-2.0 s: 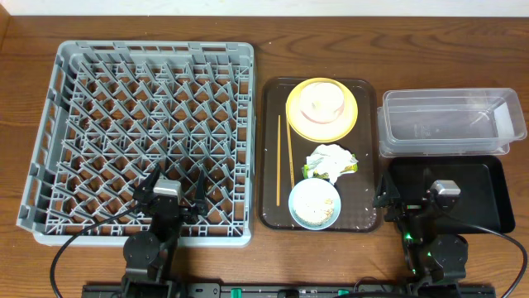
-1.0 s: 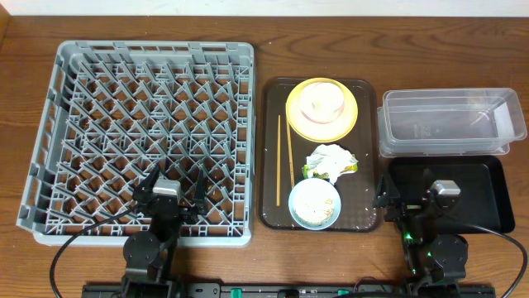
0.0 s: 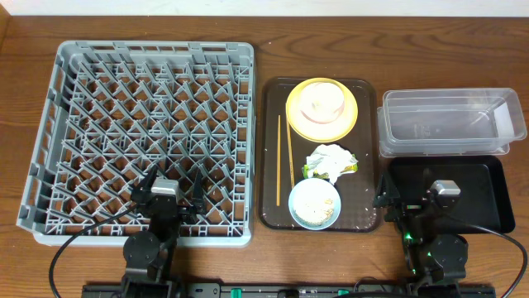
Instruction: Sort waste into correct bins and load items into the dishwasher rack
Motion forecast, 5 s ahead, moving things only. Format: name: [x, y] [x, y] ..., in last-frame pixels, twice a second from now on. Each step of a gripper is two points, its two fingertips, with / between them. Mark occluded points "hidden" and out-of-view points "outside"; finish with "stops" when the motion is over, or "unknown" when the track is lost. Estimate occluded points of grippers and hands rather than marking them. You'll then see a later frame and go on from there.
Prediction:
robot's left gripper: [159, 161]/[202, 169] [150, 161]/[193, 166] [110, 159]/[164, 154] [136, 156]/[190, 166] [170, 96]/[211, 114] [243, 116]/[272, 102] [269, 141]/[281, 136] [299, 144]/[312, 146] [289, 137]/[297, 138] [292, 145]/[298, 146] [295, 145]/[296, 145]

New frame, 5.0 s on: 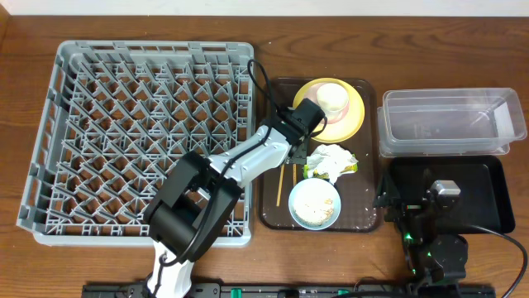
wooden chopstick: [283, 161] [267, 126] [222, 117] [216, 126] [215, 137] stops
wooden chopstick: [294, 149] [294, 149] [294, 149] [294, 149] [294, 149] [294, 149] [294, 149] [295, 149] [292, 145] [275, 131] [274, 132]
yellow plate: [329, 110] [329, 110] [329, 110] [329, 110] [329, 110] [329, 110] [329, 110] [330, 110] [333, 110] [339, 110] [341, 110]
robot's left gripper: [295, 145]/[296, 145] [276, 106]/[277, 106] [232, 100]/[233, 100] [223, 103]/[224, 103] [213, 105]/[229, 107] [245, 94]/[263, 94] [295, 125]/[310, 127] [303, 136]/[315, 138] [305, 135]/[306, 135] [288, 108]/[288, 108] [267, 111]/[270, 111]

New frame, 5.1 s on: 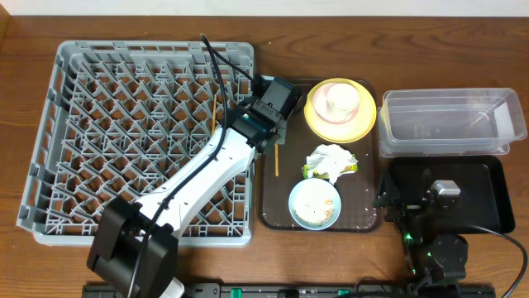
wooden chopstick: [275, 132] [273, 132] [273, 132] [273, 132] [273, 132] [279, 132] [286, 125] [260, 111] [209, 114] [211, 123] [213, 130]
robot's left gripper: [271, 112]/[277, 114] [286, 119]/[305, 123] [286, 133]/[304, 137] [285, 130]/[302, 134] [283, 126]/[296, 128] [286, 127]/[295, 129] [299, 130]/[300, 130] [266, 98]/[267, 98] [216, 99]/[218, 99] [218, 116]/[221, 116] [222, 123]/[224, 123]

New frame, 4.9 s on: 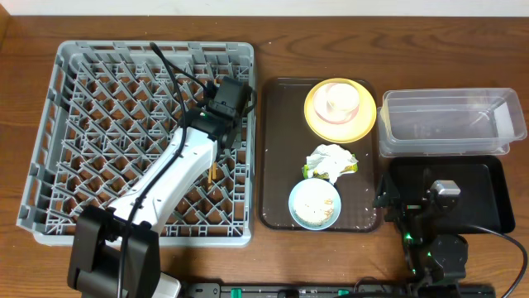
wooden chopstick: [212, 128] [214, 137] [214, 142] stops
robot's left gripper: [222, 120]/[224, 120] [221, 127]/[224, 127] [219, 126]/[229, 127] [193, 111]/[218, 105] [147, 108]/[181, 91] stops
robot's right gripper: [384, 169]/[423, 171] [384, 169]/[423, 171] [384, 169]/[423, 171] [384, 169]/[423, 171] [384, 169]/[423, 171] [384, 169]/[423, 171] [392, 164]/[432, 167] [398, 151]/[443, 153] [364, 90]/[411, 88] [321, 98]/[329, 96] [330, 138]/[351, 143]

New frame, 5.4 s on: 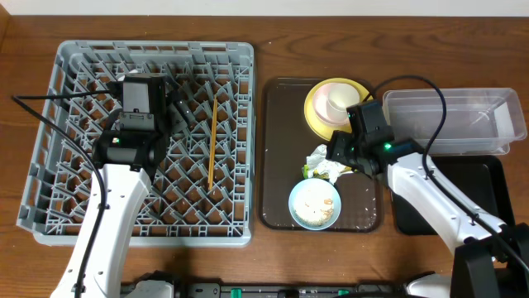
crumpled white napkin: [331, 161] [331, 161] [330, 161] [332, 148] [332, 138] [359, 107] [414, 94] [428, 102] [426, 114] [419, 116] [420, 124]
robot's right gripper: [329, 146]/[350, 154] [319, 152]/[341, 158] [320, 159]/[339, 165] [330, 153]/[330, 153] [330, 140]/[330, 140] [352, 113]/[352, 113] [416, 93]/[416, 93] [444, 91]/[444, 91] [426, 107]/[426, 107] [415, 108]/[430, 116] [426, 83]/[448, 95]

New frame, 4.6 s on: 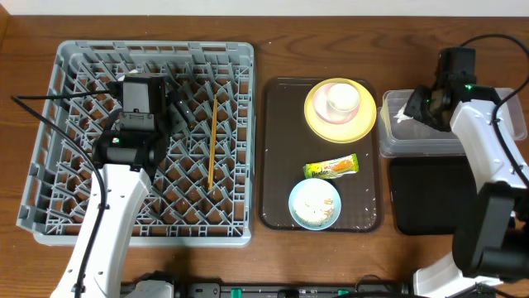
green-yellow snack wrapper: [331, 167] [331, 167] [331, 167] [331, 167] [331, 167] [331, 167] [331, 167] [333, 165] [334, 150] [336, 161] [336, 161]
robot's right gripper: [412, 107]/[430, 115] [426, 83]/[448, 95] [351, 98]/[370, 104] [318, 138]/[331, 141] [334, 148]/[348, 155] [339, 164]/[352, 173] [341, 171]/[348, 176] [346, 172]/[346, 172] [349, 126]/[349, 126] [371, 118]/[378, 123] [321, 146]/[338, 154]

